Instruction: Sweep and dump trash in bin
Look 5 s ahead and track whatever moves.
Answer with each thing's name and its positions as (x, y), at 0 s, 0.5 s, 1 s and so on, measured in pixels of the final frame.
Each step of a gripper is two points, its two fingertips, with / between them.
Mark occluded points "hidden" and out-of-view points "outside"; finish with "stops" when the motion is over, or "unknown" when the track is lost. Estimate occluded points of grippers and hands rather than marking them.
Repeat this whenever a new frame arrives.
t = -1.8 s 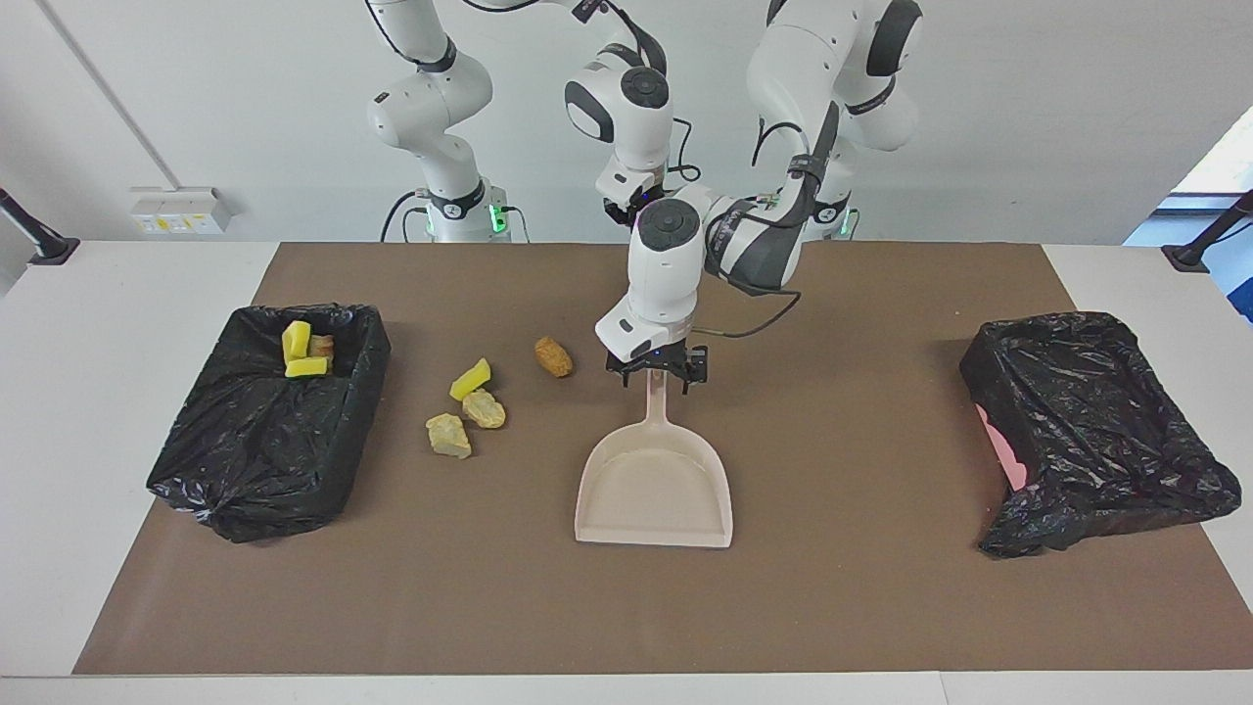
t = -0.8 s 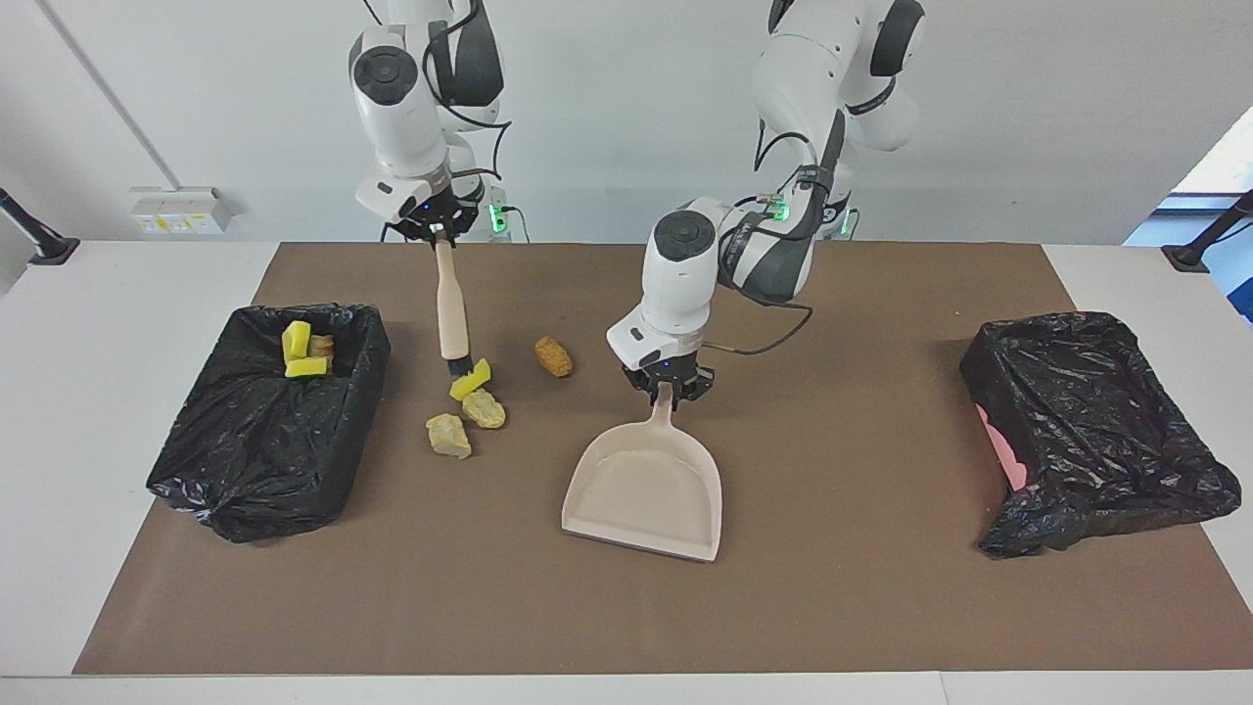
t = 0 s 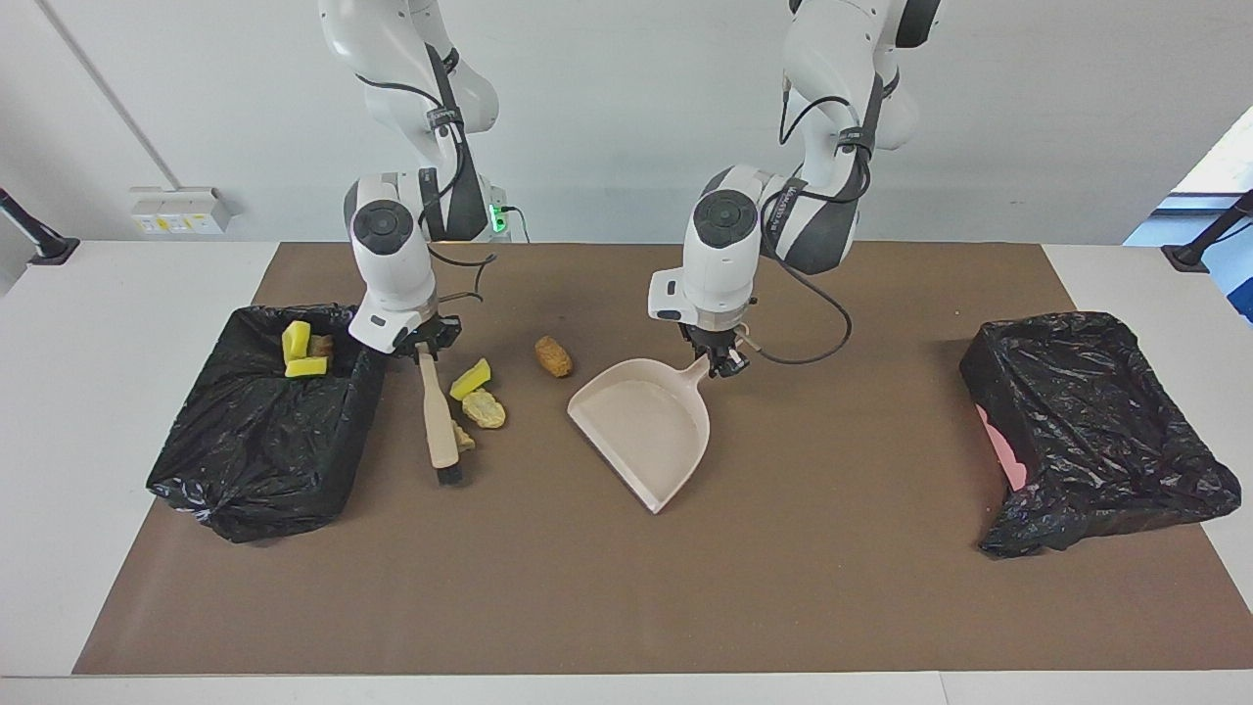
beige dustpan: (640, 427) (644, 407) (646, 382) (646, 380) (647, 380) (648, 380) (649, 380) (650, 378) stops
beige hand brush with black bristles: (439, 413) (495, 407) (491, 390) (493, 410) (549, 396) (572, 383) (544, 367) (511, 354) (462, 353) (529, 346) (608, 333)
yellow and green sponge: (470, 378) (487, 380) (488, 380) (489, 380) (488, 382) (488, 382) (488, 382) (488, 382) (489, 382) (564, 365) (662, 362)
orange-brown nugget: (554, 356) (554, 356) (554, 356) (554, 356) (560, 356) (575, 355) (572, 356) (570, 356) (570, 356) (593, 344) (641, 337)
pale yellow oval food scrap: (484, 407) (523, 403) (561, 394) (564, 393) (579, 386) (607, 373) (616, 369) (623, 365) (626, 358) (628, 356) (646, 355)
pale yellow chunky food scrap: (452, 435) (511, 433) (559, 423) (565, 422) (587, 417) (613, 412) (607, 415) (604, 415) (606, 407) (610, 407) (629, 405)
left gripper: (417, 354)/(435, 351) (475, 353)/(493, 349) (466, 325)/(484, 322) (461, 354)/(478, 348) (517, 344)/(535, 337) (544, 329)/(561, 322) (520, 308)/(537, 301) (489, 293)/(507, 287) (440, 299)/(458, 293) (508, 295)/(526, 289) (586, 278)/(603, 272)
right gripper: (705, 366)/(718, 376) (713, 360)/(724, 372) (709, 343)/(719, 355) (711, 345)/(718, 358) (711, 345)/(719, 358) (713, 347)/(721, 358) (714, 347)/(722, 358) (715, 345)/(722, 357) (715, 336)/(722, 350) stops

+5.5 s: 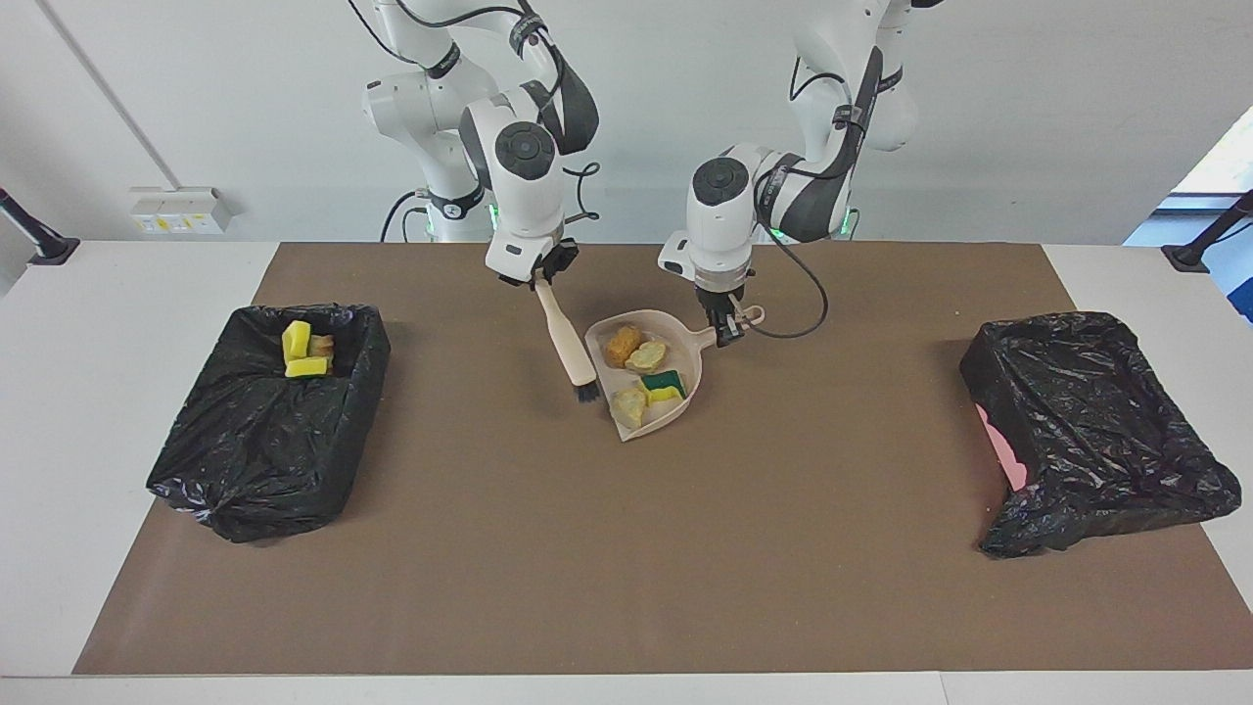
beige dustpan: (652, 370) (662, 372) (702, 372) (866, 379) (1001, 389) (1112, 387) (1165, 377) (1185, 354) (1175, 357) (998, 383) (860, 408)
beige hand brush with black bristles: (566, 339) (550, 360) (560, 331) (606, 305) (626, 298) stops
yellow and green sponge: (662, 386) (670, 390) (708, 394) (885, 396) (1033, 403) (1146, 395) (1178, 381) (1061, 376) stops
orange-brown nugget: (623, 345) (634, 345) (673, 345) (828, 350) (955, 359) (1051, 358) (1081, 352) (1016, 352) stops
pale yellow oval food scrap: (646, 356) (658, 358) (697, 358) (858, 362) (991, 372) (1087, 368) (1115, 359) (1040, 352) stops
pale yellow chunky food scrap: (629, 403) (634, 407) (671, 409) (853, 420) (1007, 434) (1119, 432) (1149, 421) (1051, 405) stops
left gripper: (533, 286)/(550, 280) (525, 303)/(542, 298) (548, 275)/(566, 271) (593, 254)/(609, 251) (614, 248)/(631, 247) (615, 255)/(642, 254) (605, 267)/(645, 266) (519, 326)/(582, 330) (452, 327)/(519, 333) (308, 229)/(382, 231) (261, 194)/(335, 194)
right gripper: (715, 333)/(722, 347) (728, 341)/(736, 354) (775, 345)/(781, 358) (950, 335)/(959, 349) (1091, 333)/(1104, 346) (1202, 330)/(1209, 341) (1251, 324)/(1251, 335) (1251, 311)/(1251, 323) (1237, 307)/(1238, 319) (1065, 307)/(1078, 316) (892, 325)/(912, 331)

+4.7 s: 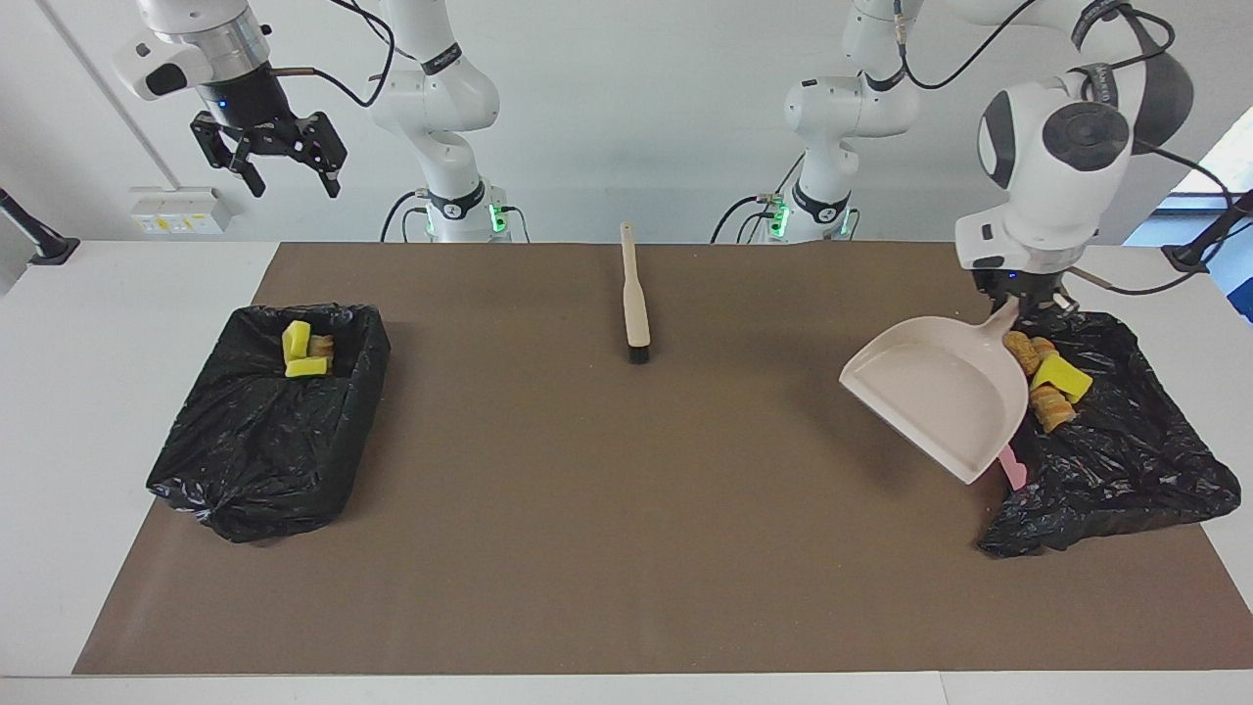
beige dustpan: (938, 392) (821, 418) (726, 450) (668, 481) (647, 495) stops
right gripper: (1006, 307)/(1024, 315) (840, 335)/(861, 339) (714, 365)/(736, 366) (649, 396)/(671, 396) (630, 413)/(654, 413) (619, 418)/(662, 420) (673, 388)/(733, 387) (790, 328)/(859, 332) (926, 256)/(1001, 268) (977, 219)/(1054, 231) (979, 225)/(1059, 239)

